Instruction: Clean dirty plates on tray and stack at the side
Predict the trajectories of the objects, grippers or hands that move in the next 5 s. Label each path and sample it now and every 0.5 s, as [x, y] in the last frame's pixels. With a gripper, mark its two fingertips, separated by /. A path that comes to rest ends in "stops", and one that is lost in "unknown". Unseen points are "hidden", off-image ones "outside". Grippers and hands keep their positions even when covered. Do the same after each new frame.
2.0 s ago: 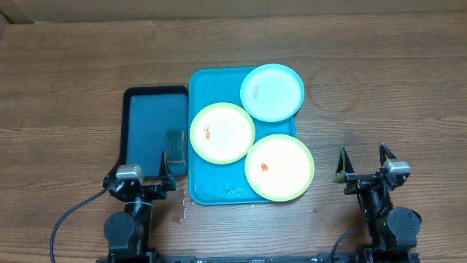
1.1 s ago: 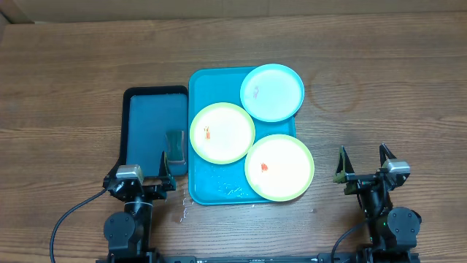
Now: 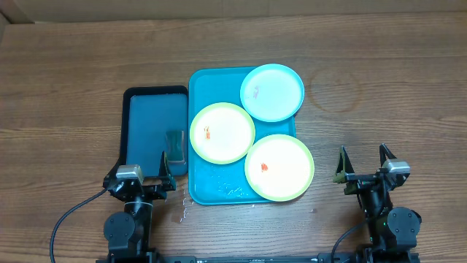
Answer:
robot's right gripper: [342, 148]/[380, 146] [342, 148]/[380, 146] [342, 148]/[380, 146] [342, 148]/[380, 146] [342, 148]/[380, 146] [342, 148]/[380, 146] [334, 151]/[371, 144] [331, 152]/[368, 144] [332, 151]/[369, 143] [350, 142]/[393, 131] [359, 105]/[403, 101]

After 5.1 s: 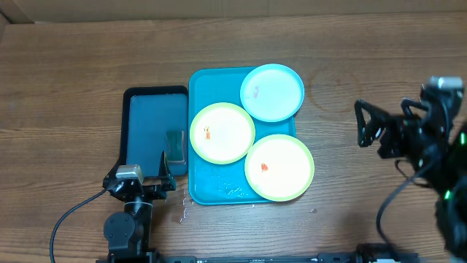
robot's left gripper: [124, 156]/[163, 153] [124, 156]/[163, 153] [124, 156]/[163, 153] [124, 156]/[163, 153] [124, 156]/[163, 153] [124, 156]/[163, 153] [124, 156]/[163, 153] [124, 156]/[163, 153] [124, 156]/[163, 153] [123, 155]/[162, 152] [93, 155]/[142, 150]
robot's right gripper: [356, 104]/[400, 103] [335, 93]/[348, 93] [279, 116]/[291, 116] [255, 128]/[275, 127] [243, 135]/[259, 132] [247, 134]/[256, 133] [250, 132]/[257, 132] [254, 133]/[256, 133] [249, 134]/[260, 134] stops

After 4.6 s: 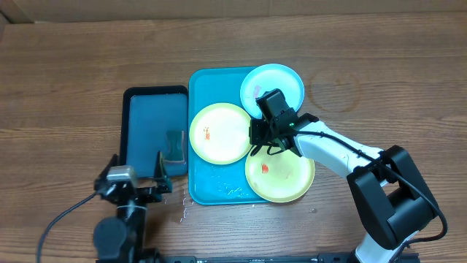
robot's left gripper: [117, 156]/[158, 152] [95, 153]/[143, 147] [142, 153]/[156, 150] [155, 161]/[158, 160] [154, 158]/[165, 155] [163, 144]/[173, 143] [164, 146]/[177, 145] [165, 139]/[178, 138] [165, 138]/[178, 137] [165, 137]/[178, 136] [169, 144]/[179, 143]
robot's right gripper: [252, 134]/[257, 134] [247, 134]/[262, 134] [244, 134]/[265, 134] [244, 134]/[266, 134] [242, 134]/[267, 134] [242, 134]/[267, 134] [249, 135]/[260, 135] [253, 133]/[255, 133] stops

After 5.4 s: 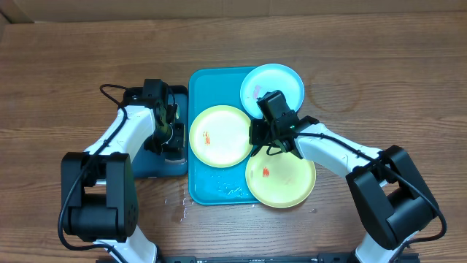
dark green sponge: [175, 146] [171, 142] [169, 140] [169, 137] [169, 136] [169, 136] [169, 136] [172, 130] [168, 130] [163, 129] [164, 130]
robot's left gripper: [174, 148]/[175, 148] [171, 142]/[171, 142] [168, 139]/[168, 139] [167, 136]/[167, 136] [169, 135]/[169, 135] [168, 135]/[169, 135] [169, 135]/[169, 135] [172, 129]/[172, 129] [172, 131]/[172, 131] [162, 130]/[162, 130] [164, 131]/[165, 131]

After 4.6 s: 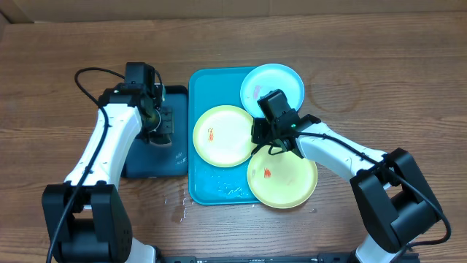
dark green sponge: [162, 129] [164, 131] [166, 128] [175, 115] [202, 120] [206, 122] [205, 131] [204, 132] [203, 132] [212, 127] [219, 122]
robot's left gripper: [162, 129]/[162, 129] [165, 131]/[165, 131] [165, 131]/[165, 131] [175, 106]/[175, 106] [202, 123]/[202, 123] [204, 119]/[204, 119] [204, 131]/[205, 131] [203, 132]/[203, 132] [203, 131]/[203, 131] [210, 136]/[211, 136] [220, 112]/[220, 112]

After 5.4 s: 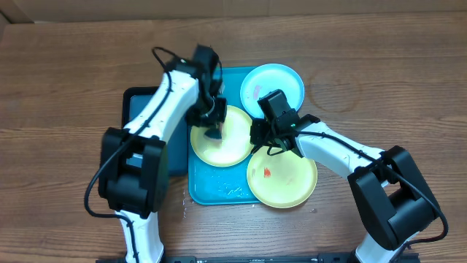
dark green sponge: [215, 126] [210, 139] [225, 128] [214, 131] [211, 139] [211, 131] [209, 124] [205, 141] [214, 136] [210, 127] [207, 142]
robot's left gripper: [215, 127]/[215, 127] [211, 138]/[211, 138] [229, 134]/[229, 134] [213, 126]/[213, 126] [209, 141]/[209, 141] [234, 132]/[234, 132] [211, 125]/[211, 125] [203, 143]/[203, 143] [226, 140]/[226, 140] [210, 127]/[210, 127] [207, 141]/[207, 141]

